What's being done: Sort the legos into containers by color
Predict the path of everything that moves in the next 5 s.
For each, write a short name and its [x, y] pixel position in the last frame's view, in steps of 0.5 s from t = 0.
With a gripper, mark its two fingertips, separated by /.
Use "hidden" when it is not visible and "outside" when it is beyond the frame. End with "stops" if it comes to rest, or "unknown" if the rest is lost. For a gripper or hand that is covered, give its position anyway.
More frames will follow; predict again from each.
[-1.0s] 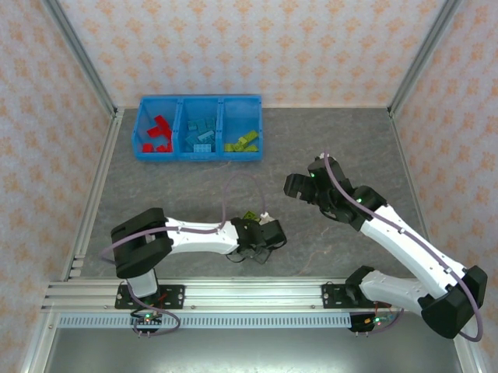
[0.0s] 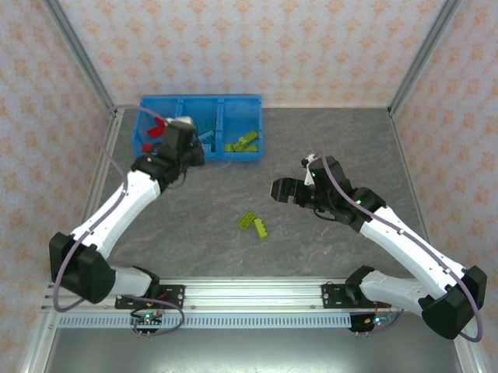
red lego brick: hidden [162, 137] hidden hidden [153, 143] stops
lime green lego brick: [261, 228] [261, 228] [261, 228] [261, 228] hidden hidden hidden hidden [232, 127] [232, 127] hidden
robot's left gripper: [191, 149]/[196, 148] [148, 118]/[153, 116] [150, 127]/[159, 122] [186, 144]/[197, 144] [190, 181]/[209, 194] [186, 181]/[207, 198] [179, 180]/[201, 196] [179, 179]/[202, 196] [221, 188]/[240, 199] [239, 220]/[251, 227] [249, 203]/[255, 206]
robot's right gripper: [274, 189]/[297, 193] [275, 187]/[298, 191] [276, 187]/[299, 191] [260, 226]/[280, 224] [264, 230]/[270, 229] [256, 156]/[259, 156] [232, 129]/[237, 129] [232, 126]/[241, 125] [287, 149]/[302, 149] [303, 189]/[327, 191] [289, 197]/[310, 199]

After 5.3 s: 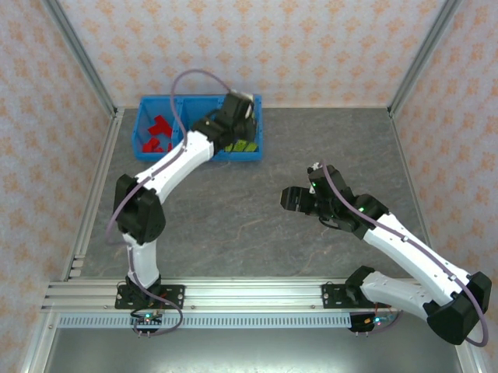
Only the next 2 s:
robot's left gripper: [243, 126]/[250, 127] [238, 119]/[247, 120] [226, 114]/[240, 116] [155, 174]/[186, 173] [139, 188]/[167, 184]
robot's right gripper: [285, 196]/[306, 200] [294, 194]/[315, 198] [308, 178]/[338, 185] [348, 165]/[375, 178] [347, 179]/[373, 188]

